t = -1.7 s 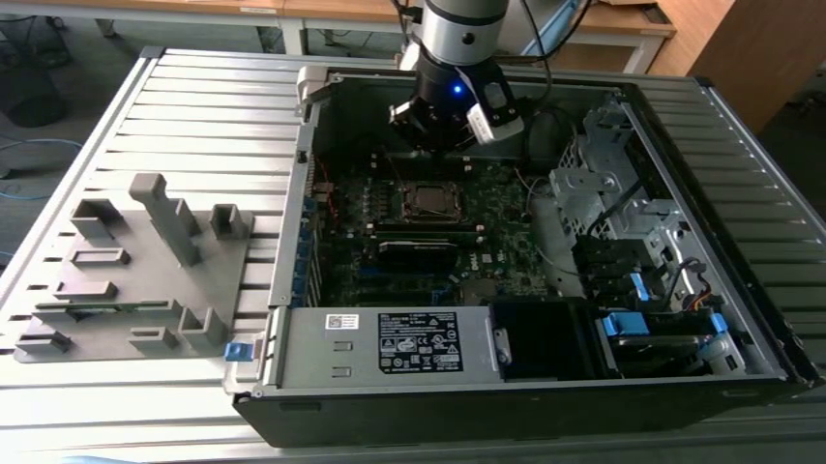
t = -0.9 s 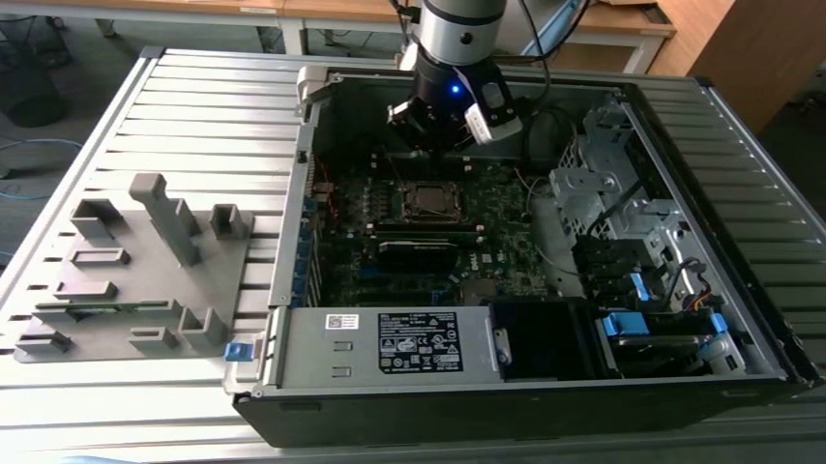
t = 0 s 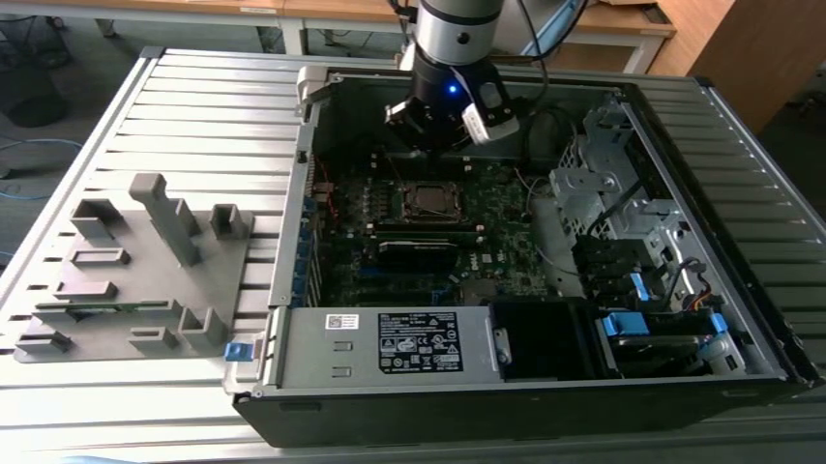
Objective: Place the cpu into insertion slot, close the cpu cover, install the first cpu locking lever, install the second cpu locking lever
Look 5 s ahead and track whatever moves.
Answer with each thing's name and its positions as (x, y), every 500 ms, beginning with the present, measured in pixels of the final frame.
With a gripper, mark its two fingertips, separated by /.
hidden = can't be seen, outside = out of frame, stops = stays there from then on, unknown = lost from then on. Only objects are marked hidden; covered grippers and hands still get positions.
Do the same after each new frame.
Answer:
gripper: (433, 165)/(433, 165) (432, 165)/(431, 165) (430, 165)/(430, 165) (429, 165)/(429, 165) (427, 165)/(427, 165) (423, 165)/(423, 165) (417, 165)/(417, 165) (411, 166)/(410, 166) (409, 166)/(409, 166) stops

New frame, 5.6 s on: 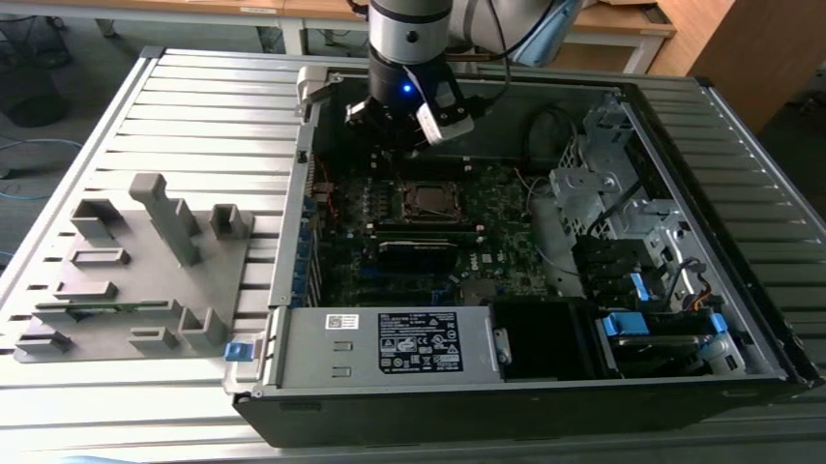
gripper: (400, 166)/(400, 166) (400, 166)/(400, 166) (397, 166)/(397, 166) (394, 166)/(394, 166) (392, 167)/(392, 167) (389, 167)/(388, 167) (387, 167)/(386, 167) (385, 167)/(385, 167) (384, 164)/(383, 164) stops

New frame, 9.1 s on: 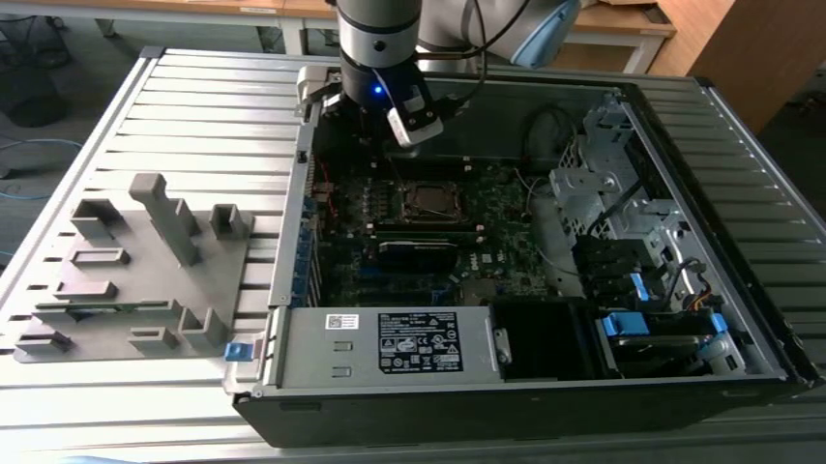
gripper: (380, 152)/(380, 152) (380, 150)/(380, 150) (380, 150)/(380, 150) (382, 150)/(382, 150) (384, 150)/(384, 150) (387, 150)/(387, 150) (391, 150)/(391, 150) (394, 150)/(394, 150) (398, 150)/(398, 150) stops

